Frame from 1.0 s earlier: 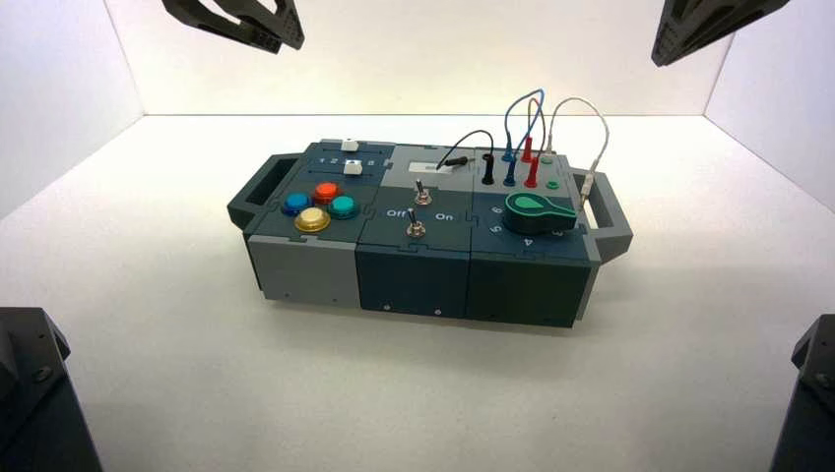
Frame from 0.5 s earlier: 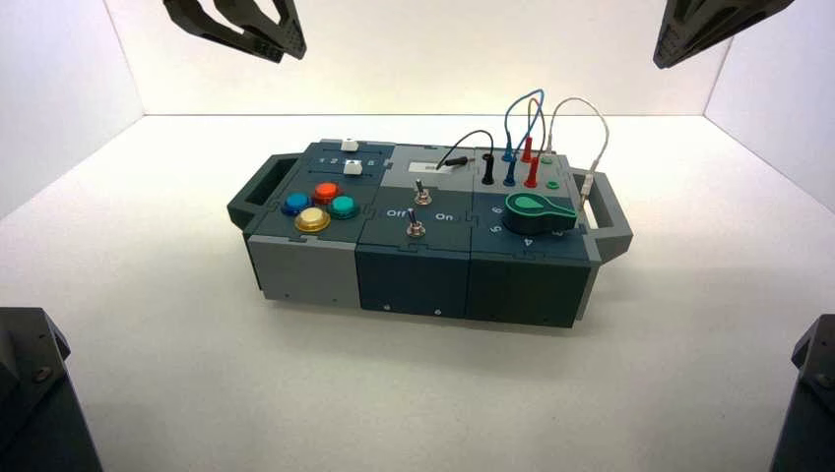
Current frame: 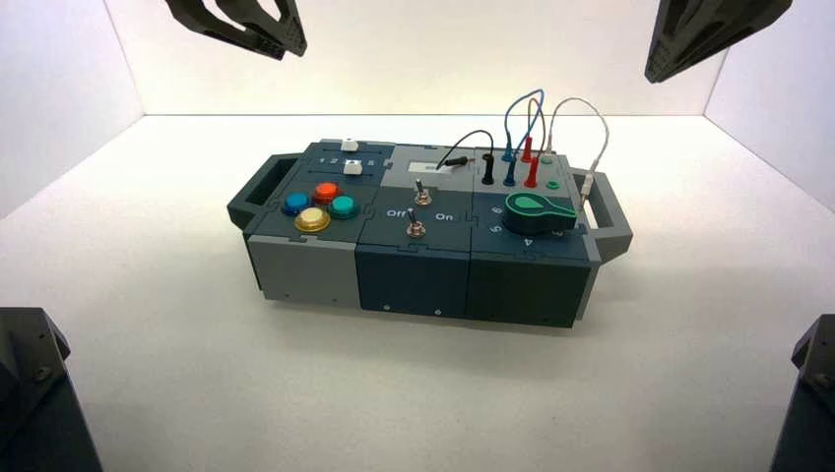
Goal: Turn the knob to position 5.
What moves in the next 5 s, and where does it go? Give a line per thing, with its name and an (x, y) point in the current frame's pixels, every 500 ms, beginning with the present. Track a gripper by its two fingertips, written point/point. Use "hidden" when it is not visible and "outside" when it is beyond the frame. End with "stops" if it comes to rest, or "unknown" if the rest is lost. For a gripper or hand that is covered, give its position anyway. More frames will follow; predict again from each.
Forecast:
green and black rotary knob: (538, 214) (538, 214) (538, 214) (538, 214) (537, 214) (534, 215) (529, 216) (525, 216) stops
left gripper: (279, 59)/(301, 55) (280, 55)/(301, 51) (280, 49)/(301, 45) (279, 43)/(300, 39) (278, 40)/(300, 36) stops
right gripper: (651, 83)/(646, 77) (628, 124)/(622, 118) (596, 165)/(591, 159) (570, 198)/(566, 192) (563, 214)/(561, 207) (560, 221)/(557, 214) (546, 231)/(543, 224) (534, 238)/(531, 232) (529, 235)/(527, 229) (524, 232)/(522, 226) (521, 231)/(519, 224)

